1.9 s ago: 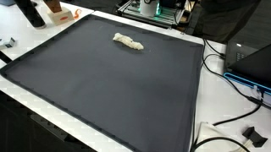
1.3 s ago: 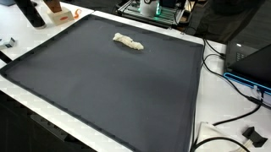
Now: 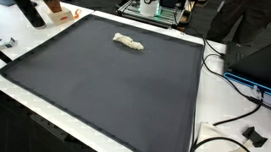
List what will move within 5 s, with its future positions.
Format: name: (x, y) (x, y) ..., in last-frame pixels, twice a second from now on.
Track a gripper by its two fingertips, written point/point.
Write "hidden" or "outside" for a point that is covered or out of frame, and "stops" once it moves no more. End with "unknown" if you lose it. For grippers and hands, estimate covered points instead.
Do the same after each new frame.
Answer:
teal measuring spoon: hidden hidden hidden (96, 7) (116, 17) (128, 18) (130, 18) (130, 18) (129, 16) (123, 15) (114, 18)
gripper: outside outside outside outside (106, 12)/(113, 5) (119, 15)/(124, 7) (120, 16)/(124, 8) (120, 17)/(123, 9) (119, 15)/(122, 8) (115, 11)/(115, 5) (105, 10)/(104, 7)

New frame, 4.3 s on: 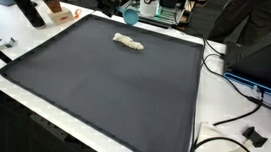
teal measuring spoon: (128, 15) (117, 16) (111, 20) (107, 21) (103, 18) (101, 16) (100, 16) (99, 18) (99, 20) (102, 23) (104, 25)
gripper: (118, 13)/(120, 6) (108, 10)/(108, 6) (102, 11)/(102, 10) (102, 10)/(104, 13) (98, 6)/(102, 13) (97, 4)/(102, 12) (97, 8)/(103, 16) (97, 12)/(103, 20) (98, 15)/(103, 24) (101, 19)/(107, 27) (104, 20)/(110, 28)

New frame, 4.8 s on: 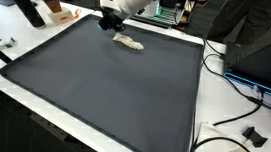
teal measuring spoon: (104, 24) (105, 25) (105, 25) (105, 24) (110, 21) (116, 17) (119, 12) (119, 11) (119, 13) (119, 16) (119, 19)
gripper: (103, 20)/(109, 28) (105, 21)/(112, 29) (105, 19)/(112, 27) (104, 15)/(112, 23) (107, 12)/(117, 17) (110, 3)/(121, 6) outside outside outside (112, 7)/(121, 2) (111, 13)/(118, 7)

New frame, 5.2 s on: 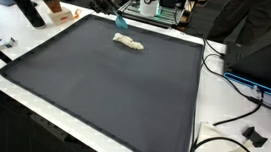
teal measuring spoon: (119, 21) (117, 22) (116, 23) (114, 28) (113, 32) (113, 33) stops
gripper: (111, 15)/(117, 9) (108, 18)/(112, 11) (107, 21)/(110, 14) (106, 26)/(108, 19) (105, 30)/(107, 24) (105, 32)/(107, 27) stops

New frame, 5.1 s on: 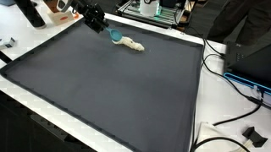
teal measuring spoon: (114, 34) (114, 33) (111, 28) (111, 21) (113, 13) (116, 9) (117, 8) (116, 4) (108, 1) (106, 3) (106, 10)
gripper: (104, 31)/(108, 27) (105, 28)/(111, 25) (103, 21)/(111, 21) (103, 10)/(112, 12) (107, 1)/(116, 4) outside outside outside outside outside/(113, 4) (107, 2)/(112, 13)

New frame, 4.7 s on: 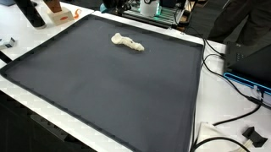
teal measuring spoon: (106, 6) (105, 13) (104, 17) (103, 21) (102, 21) (101, 22) (102, 22) (108, 21) (120, 18) (132, 18) (139, 19)
gripper: outside/(113, 9) (107, 6)/(111, 17) (106, 12)/(109, 22) (106, 16)/(110, 26) (105, 17)/(110, 27) (104, 18)/(110, 27) (101, 16)/(109, 25) (107, 9)/(117, 17) (119, 2)/(131, 7) (127, 3)/(140, 3) (132, 9)/(143, 5)

